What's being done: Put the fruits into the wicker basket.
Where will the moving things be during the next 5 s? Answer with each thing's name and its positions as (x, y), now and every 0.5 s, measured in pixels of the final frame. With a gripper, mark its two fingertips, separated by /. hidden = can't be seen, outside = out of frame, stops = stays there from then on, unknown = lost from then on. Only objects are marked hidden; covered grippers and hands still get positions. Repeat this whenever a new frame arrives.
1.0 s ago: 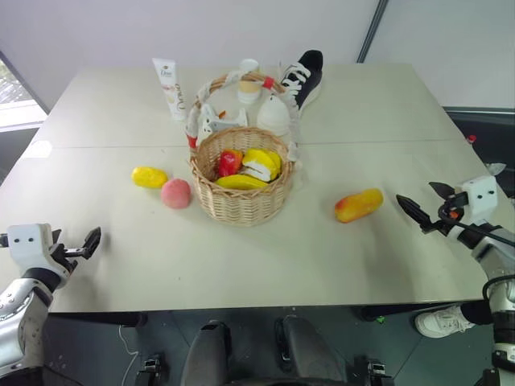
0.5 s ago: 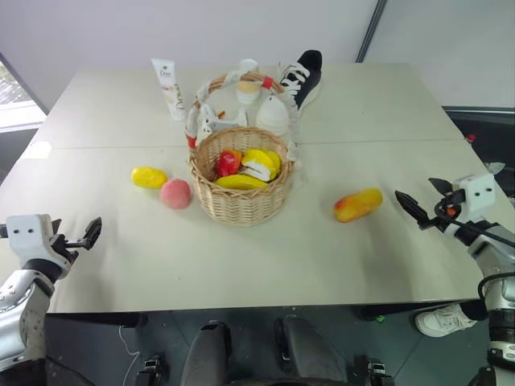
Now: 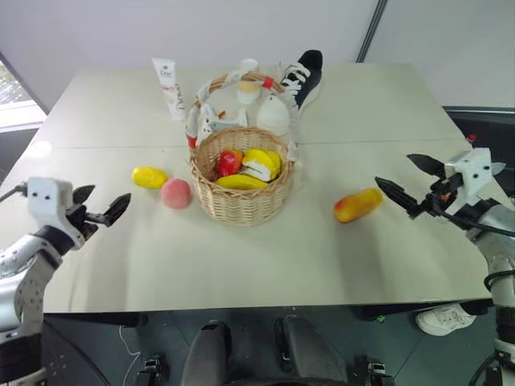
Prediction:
small yellow fruit: (150, 178) (150, 178) (153, 174) (171, 171) (217, 170) (241, 186) (249, 193) stops
pink peach: (176, 193) (176, 193) (179, 192) (179, 192) (179, 192) (179, 192) (179, 192) (179, 192) (175, 142) (253, 153) (254, 164)
left gripper: (95, 186)/(130, 193) (126, 147)/(150, 178) (144, 159)/(155, 182) (167, 156)/(177, 178) (208, 141)/(228, 169) (216, 135)/(241, 163) (147, 174)/(175, 193) (176, 183)/(191, 196) (173, 130)/(188, 147) (246, 148)/(263, 172) (249, 175)/(265, 211)
right gripper: (374, 177)/(406, 155) (308, 216)/(321, 173) (286, 227)/(299, 183) (279, 230)/(291, 184) (281, 222)/(293, 178) (281, 217)/(294, 173) (278, 216)/(293, 171) (272, 218)/(285, 172) (274, 221)/(288, 175) (299, 218)/(310, 176) (355, 229)/(360, 191)

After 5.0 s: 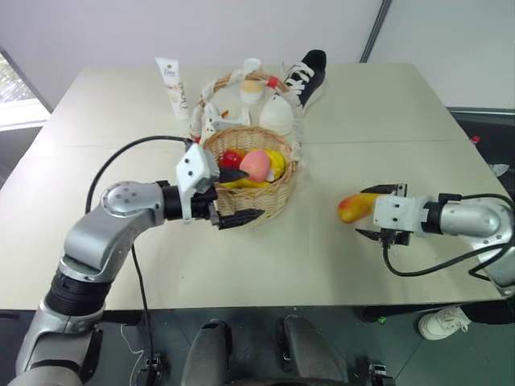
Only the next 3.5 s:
pink peach: (254, 164) (254, 164) (254, 164) (254, 164) (254, 164) (249, 164) (273, 154) (398, 133)
red-orange mango: (359, 205) (359, 201) (303, 177) (260, 165) (228, 162) (221, 162) (248, 151) (378, 121)
wicker basket: (245, 165) (245, 165) (245, 165) (245, 165) (245, 165) (242, 164) (274, 154) (396, 132)
yellow banana: (243, 183) (243, 183) (243, 183) (243, 183) (243, 183) (243, 183) (270, 175) (377, 148)
yellow and white fruit: (262, 165) (262, 165) (262, 165) (262, 165) (262, 165) (262, 165) (291, 157) (414, 144)
left gripper: (249, 175)/(265, 211) (249, 179)/(265, 214) (174, 163)/(199, 188) (178, 163)/(203, 187) (188, 160)/(214, 185) (207, 162)/(231, 188) (209, 160)/(233, 186) (226, 156)/(247, 183)
right gripper: (355, 229)/(360, 191) (352, 215)/(354, 189) (298, 193)/(301, 158) (276, 182)/(286, 140) (267, 177)/(287, 129) (271, 132)/(298, 118) (316, 115)/(323, 112) (445, 113)/(452, 109)

